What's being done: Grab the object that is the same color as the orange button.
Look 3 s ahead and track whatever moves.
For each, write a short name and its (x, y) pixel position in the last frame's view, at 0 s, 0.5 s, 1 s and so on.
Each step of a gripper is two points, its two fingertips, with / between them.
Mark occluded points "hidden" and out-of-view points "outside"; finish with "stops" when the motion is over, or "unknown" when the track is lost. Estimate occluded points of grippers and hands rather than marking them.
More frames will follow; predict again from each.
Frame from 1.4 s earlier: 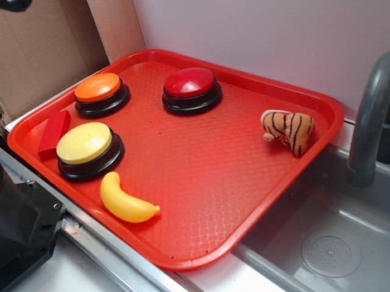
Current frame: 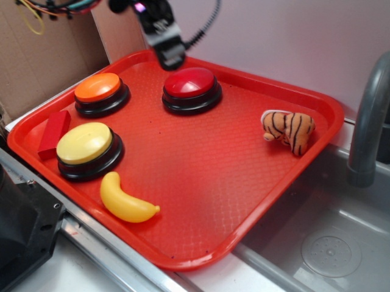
orange striped plush tiger: (288, 130) (288, 129) (289, 129) (289, 128) (272, 118) (221, 82) (164, 35)
robot's right gripper: (161, 31)/(179, 63) (227, 77)/(240, 114) (272, 101)/(277, 136) (289, 114)/(293, 147) (278, 125)/(282, 147) (217, 83)/(227, 100) (114, 16)/(135, 24)

